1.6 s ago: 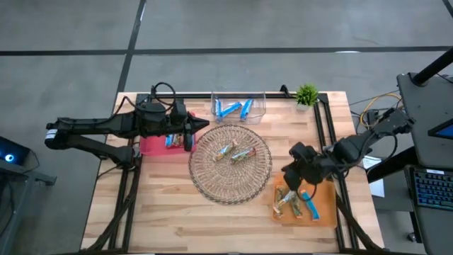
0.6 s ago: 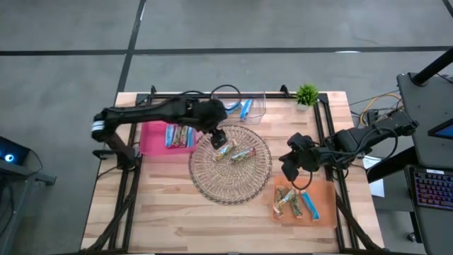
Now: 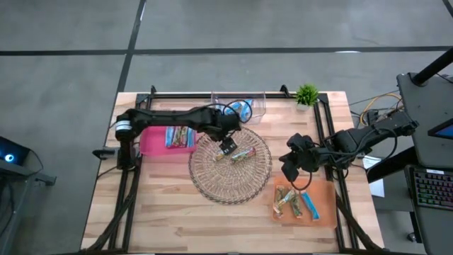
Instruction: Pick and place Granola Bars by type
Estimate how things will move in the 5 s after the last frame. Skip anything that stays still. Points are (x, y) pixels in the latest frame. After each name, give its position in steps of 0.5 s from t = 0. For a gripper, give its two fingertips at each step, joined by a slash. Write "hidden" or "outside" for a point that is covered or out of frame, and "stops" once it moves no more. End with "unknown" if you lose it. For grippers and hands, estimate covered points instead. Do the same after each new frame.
green and blue granola bar: (225, 150) (225, 150) (225, 150) (225, 150) (225, 151) hidden hidden hidden hidden hidden (252, 157)
robot's left gripper: (220, 134)/(227, 142) (222, 141)/(228, 150) (224, 145)/(229, 154) (224, 147)/(229, 154) (225, 149)/(228, 154) (226, 151)/(227, 154) (223, 150)/(224, 152) (228, 141)/(230, 143) (233, 140)/(235, 143) (237, 146)/(239, 149) (250, 158)/(252, 160)
robot's right gripper: (280, 159)/(280, 159) (280, 159)/(280, 159) (280, 159)/(280, 159) (280, 159)/(280, 159) (280, 159)/(280, 159) (280, 159)/(280, 159) (280, 159)/(280, 159) (280, 157)/(280, 157) (280, 157)/(280, 157) (289, 149)/(289, 149) (303, 139)/(303, 139)

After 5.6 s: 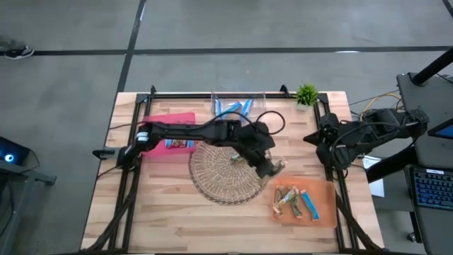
green and blue granola bar: (273, 173) (279, 188) (285, 196) (285, 189) (286, 184) (289, 185) (289, 189) (285, 193) stops
robot's left gripper: (271, 172)/(272, 174) (277, 188)/(278, 190) (288, 197)/(289, 198) (284, 189)/(286, 189) (285, 181)/(286, 182) (290, 185)/(291, 185) (290, 190)/(291, 190) (287, 191)/(290, 192) (289, 191)/(289, 191) (272, 186)/(272, 186) (236, 165)/(236, 165)
robot's right gripper: (304, 139)/(304, 139) (304, 139)/(304, 139) (304, 139)/(304, 139) (304, 139)/(304, 139) (304, 139)/(304, 139) (304, 138)/(304, 138) (304, 138)/(304, 138) (304, 138)/(304, 138) (304, 139)/(304, 139) (299, 144)/(299, 144) (275, 156)/(275, 156)

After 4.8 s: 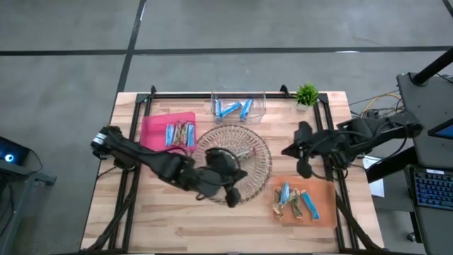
green and red granola bar: (243, 155) (243, 155) (243, 155) (243, 155) (243, 155) (243, 155) (243, 155) (242, 155) hidden (207, 119) (201, 112)
robot's left gripper: (248, 172)/(248, 172) (228, 162)/(228, 162) (209, 137)/(209, 137) (204, 128)/(204, 128) (196, 123)/(196, 123) (185, 119)/(185, 119) (184, 118)/(184, 118) (177, 115)/(177, 115) (173, 113)/(173, 113) stops
robot's right gripper: (283, 152)/(283, 152) (268, 152)/(268, 152) (261, 157)/(261, 153) (253, 157)/(252, 149) (244, 159)/(242, 151) (245, 160)/(242, 153) (245, 159)/(243, 153) (243, 155)/(242, 153) (218, 139)/(218, 136) (207, 121)/(207, 119) (202, 119)/(202, 117)

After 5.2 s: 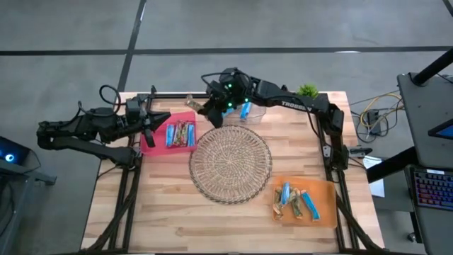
green and red granola bar: (198, 108) (197, 94) (194, 91) (190, 97) (192, 106) (185, 105) (168, 106) (173, 113) (178, 120) (180, 126) (178, 132)
robot's left gripper: (172, 114)/(172, 114) (169, 125)/(169, 125) (161, 136)/(161, 136) stops
robot's right gripper: (199, 113)/(199, 112) (197, 98)/(198, 97) (194, 96)/(194, 95) (189, 101)/(190, 100) (190, 110)/(191, 109) (186, 108)/(186, 107) (168, 110)/(168, 109) (173, 121)/(174, 122) (178, 126)/(179, 127) (180, 127)/(183, 129) (181, 130)/(187, 133)

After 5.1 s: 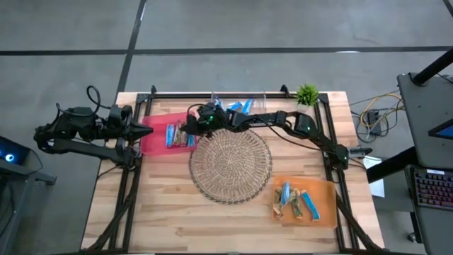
robot's left gripper: (161, 133)/(161, 133) (161, 133)/(161, 133) (161, 130)/(161, 130) (162, 130)/(162, 130) (164, 128)/(164, 128) (164, 129)/(164, 129) (165, 129)/(165, 129) (166, 129)/(166, 129) (168, 126)/(168, 126) (176, 132)/(176, 132) (180, 136)/(180, 136)
robot's right gripper: (180, 129)/(186, 132) (178, 129)/(183, 131) (178, 135)/(179, 135) (177, 130)/(177, 130) (182, 135)/(182, 135) (212, 126)/(212, 126) (242, 125)/(242, 124) (237, 121)/(237, 120) (253, 116)/(253, 116) (276, 130)/(276, 130) (284, 127)/(284, 127)

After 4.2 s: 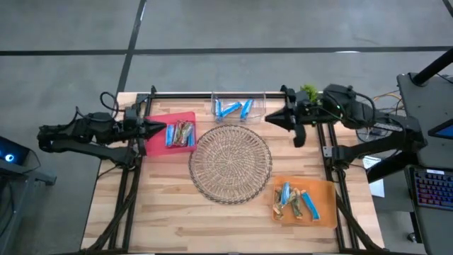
robot's left gripper: (173, 127)/(173, 127) (177, 132)/(177, 132) (181, 140)/(181, 140) (179, 146)/(179, 146) (181, 151)/(181, 151) stops
robot's right gripper: (263, 118)/(263, 118) (281, 127)/(281, 127) (285, 127)/(285, 127) (288, 135)/(288, 135) (287, 141)/(287, 140) stops

